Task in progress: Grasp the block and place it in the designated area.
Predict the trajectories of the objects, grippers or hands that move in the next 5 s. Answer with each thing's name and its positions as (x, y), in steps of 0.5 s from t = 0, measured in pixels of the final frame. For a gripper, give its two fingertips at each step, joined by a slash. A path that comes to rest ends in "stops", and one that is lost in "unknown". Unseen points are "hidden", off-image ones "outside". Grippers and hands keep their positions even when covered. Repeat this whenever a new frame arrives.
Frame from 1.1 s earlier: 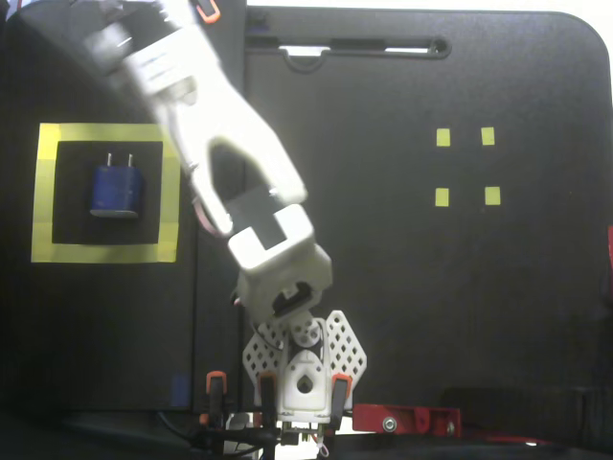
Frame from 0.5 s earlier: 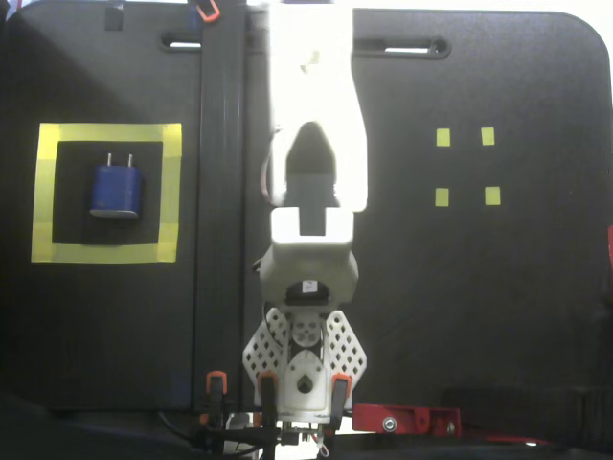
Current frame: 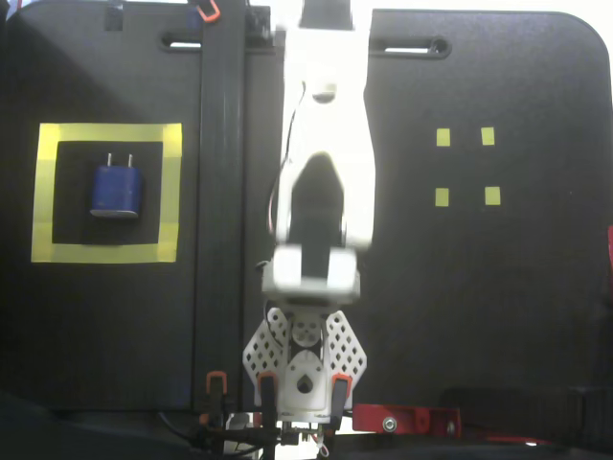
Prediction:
gripper: (324, 66)/(324, 66) (323, 58)/(323, 58) (315, 75)/(315, 75) (318, 86)/(318, 86) (317, 124)/(317, 124) (315, 131)/(315, 131) stops

